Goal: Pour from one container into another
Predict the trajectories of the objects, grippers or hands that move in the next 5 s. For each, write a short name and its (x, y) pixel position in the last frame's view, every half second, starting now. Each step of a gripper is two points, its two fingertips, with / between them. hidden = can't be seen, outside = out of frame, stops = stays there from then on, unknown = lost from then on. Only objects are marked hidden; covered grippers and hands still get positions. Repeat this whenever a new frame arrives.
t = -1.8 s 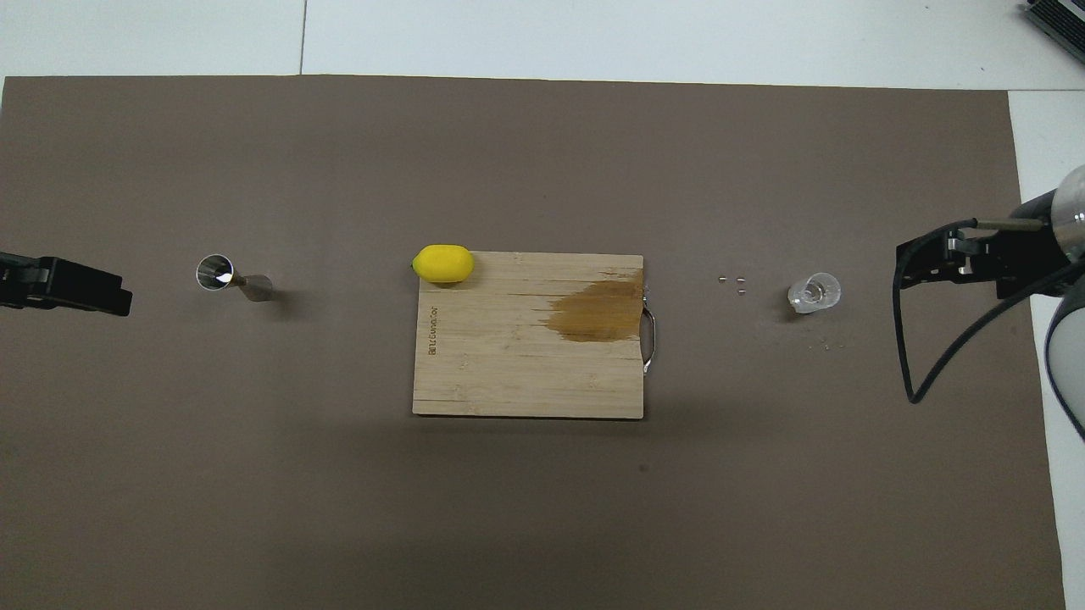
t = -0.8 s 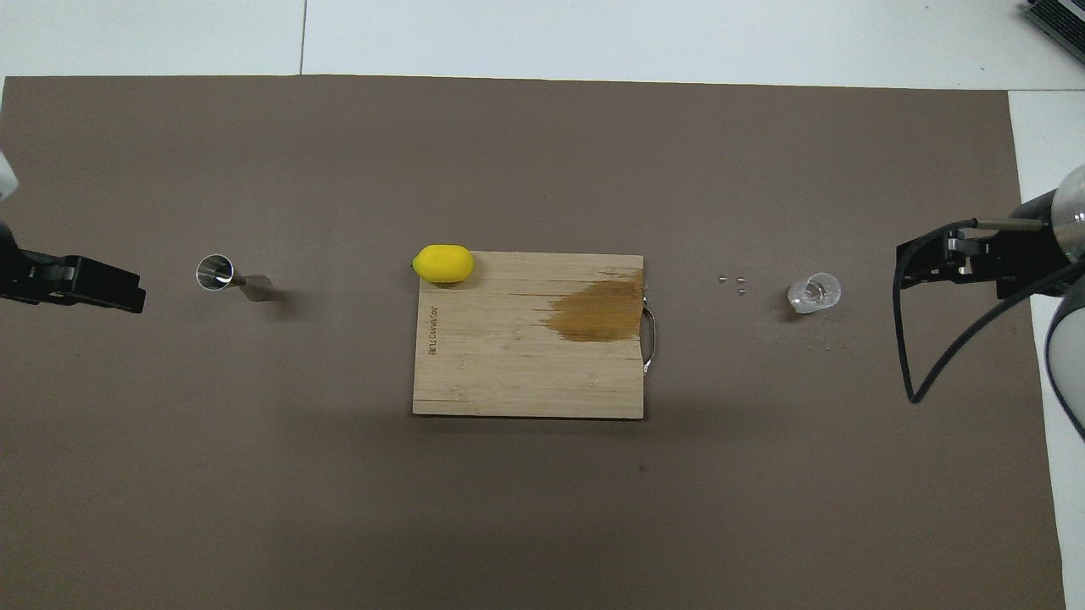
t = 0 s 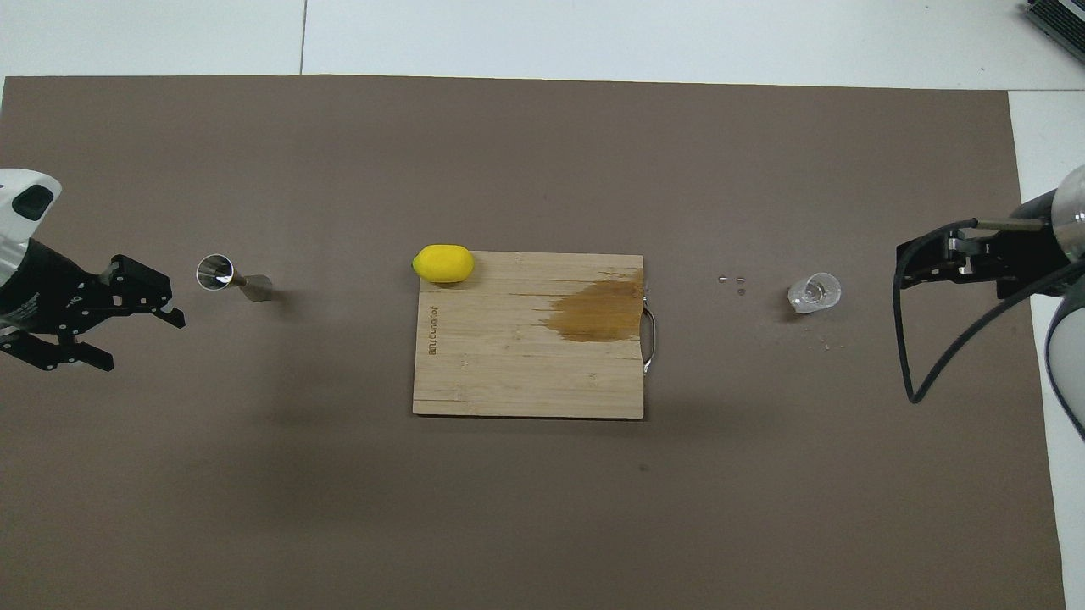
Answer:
metal jigger: (234, 280) (234, 280) (234, 280) (234, 280) (234, 280) (234, 280) (235, 280) (242, 270) (303, 249) (448, 252) (563, 282)
robot's left gripper: (177, 320)/(109, 361) (177, 283)/(163, 354) (169, 263)/(194, 324) (177, 261)/(210, 313) (193, 254)/(227, 303) (198, 252)/(231, 297) (202, 251)/(233, 292) (215, 255)/(234, 280) (262, 210)/(278, 240) (454, 222)/(467, 256) (568, 261)/(585, 292)
robot's right gripper: (999, 287)/(904, 278) (999, 287)/(904, 278) (999, 287)/(904, 278) (999, 287)/(904, 278) (999, 287)/(904, 278) (999, 287)/(904, 278) (999, 287)/(904, 278) (1001, 288)/(905, 278) (1003, 286)/(907, 278) (999, 286)/(904, 278) (1025, 286)/(937, 257)

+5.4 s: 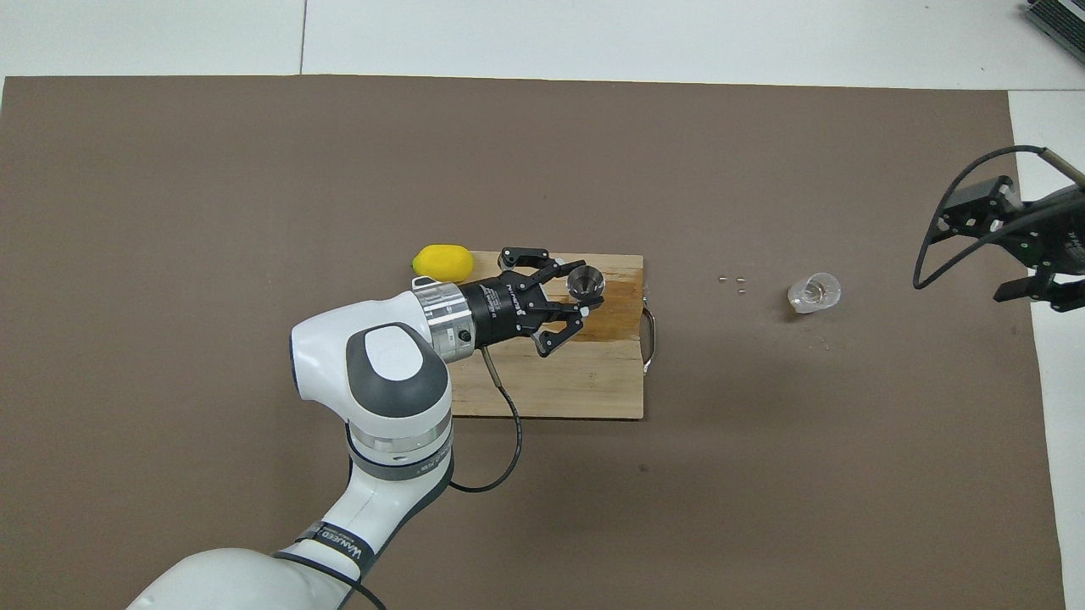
metal jigger: (585, 283) (596, 296) (596, 303) stops
small clear glass: (814, 293) (814, 293) (814, 293) (814, 293) (814, 293) (815, 293) (814, 290) (770, 277) (706, 262) (637, 260) hidden
robot's left gripper: (583, 263)/(599, 295) (596, 278)/(612, 309) (594, 284)/(610, 316) (593, 284)/(609, 315) (582, 276)/(608, 328) (582, 270)/(611, 330) (550, 230)/(576, 298) (406, 108)/(418, 189) (335, 103)/(305, 171) (226, 206)/(155, 230) (172, 271)/(88, 273)
robot's right gripper: (999, 290)/(933, 237) (924, 301)/(886, 238) (878, 311)/(858, 251) (845, 316)/(832, 261) (830, 320)/(816, 269) (820, 316)/(809, 274) (808, 307)/(800, 277) (776, 288)/(771, 255) (701, 285)/(698, 250) (646, 280)/(640, 243) (640, 284)/(628, 248)

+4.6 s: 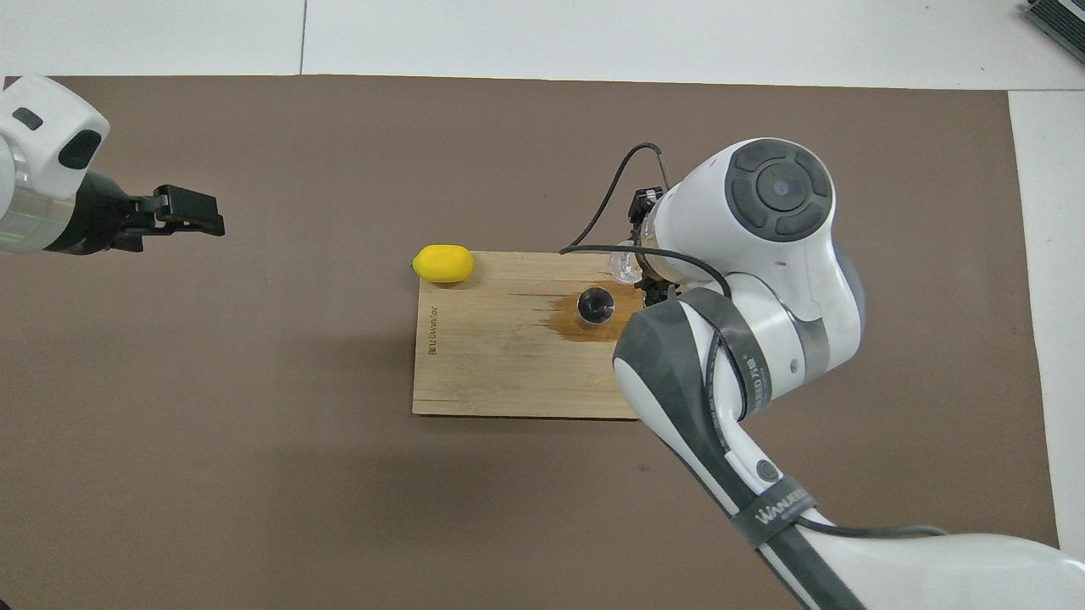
small clear glass: (631, 264) hidden hidden hidden (644, 286) (640, 277) (637, 270) (637, 268) (637, 268) hidden hidden
robot's left gripper: (215, 225)/(139, 241) (167, 282)/(81, 283) (132, 293)/(39, 293) (123, 300)/(31, 301) stops
robot's right gripper: (642, 281)/(634, 244) (637, 286)/(623, 251) (641, 290)/(621, 257) (651, 303)/(627, 273) (650, 306)/(625, 277) (652, 295)/(626, 267) (646, 288)/(619, 260) (646, 288)/(619, 260) (642, 290)/(617, 261) (637, 294)/(617, 263) (644, 293)/(629, 259)

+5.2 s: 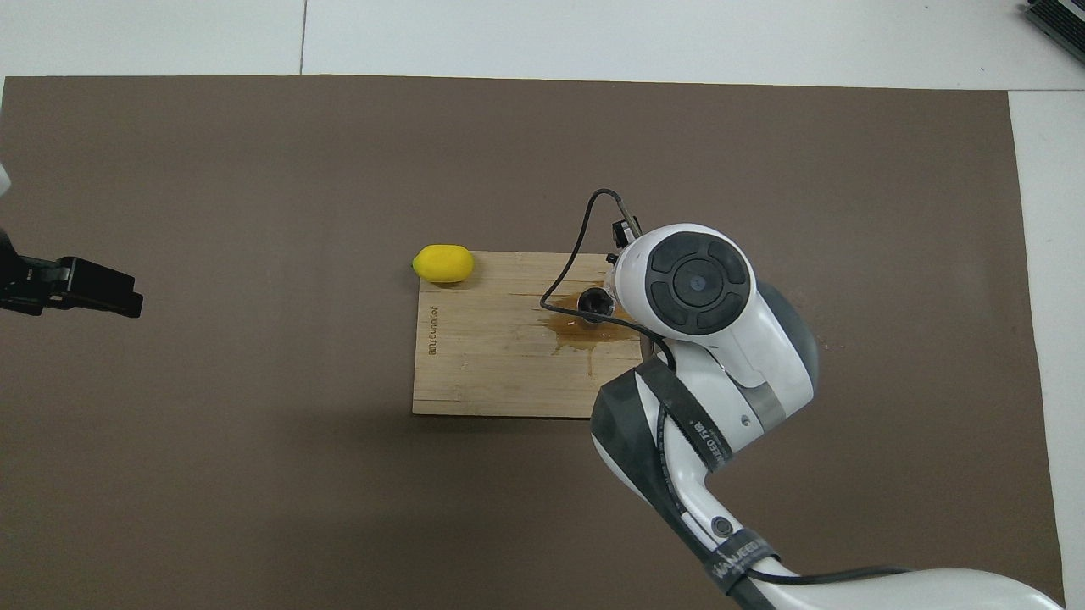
small clear glass: hidden (636, 278) (708, 265) (771, 278) (814, 293) (829, 303) stops
robot's right gripper: (644, 293)/(632, 259) (644, 295)/(639, 259) (698, 287)/(699, 253) (765, 296)/(765, 263) (805, 309)/(803, 278) (822, 319)/(819, 288) (833, 327)/(826, 268) (850, 333)/(823, 274) (850, 309)/(781, 294) (897, 288)/(816, 278) (955, 275)/(862, 267)

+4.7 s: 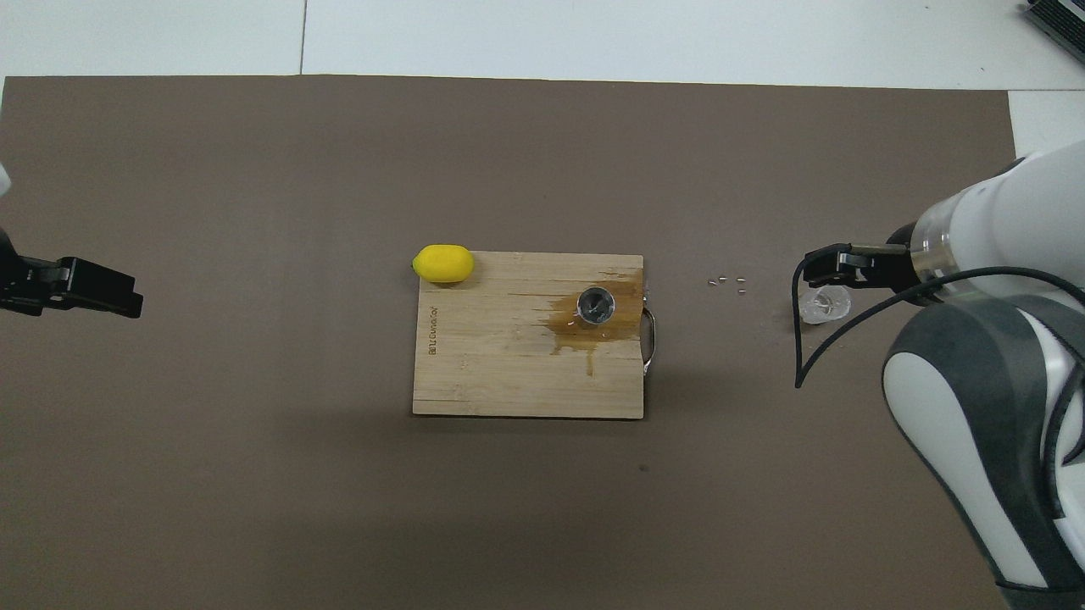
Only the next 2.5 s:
robot's right gripper: (922, 278)/(836, 267) (966, 276)/(873, 272) (968, 285)/(875, 282) (968, 285)/(875, 282) (970, 284)/(876, 281) (959, 289)/(866, 287)

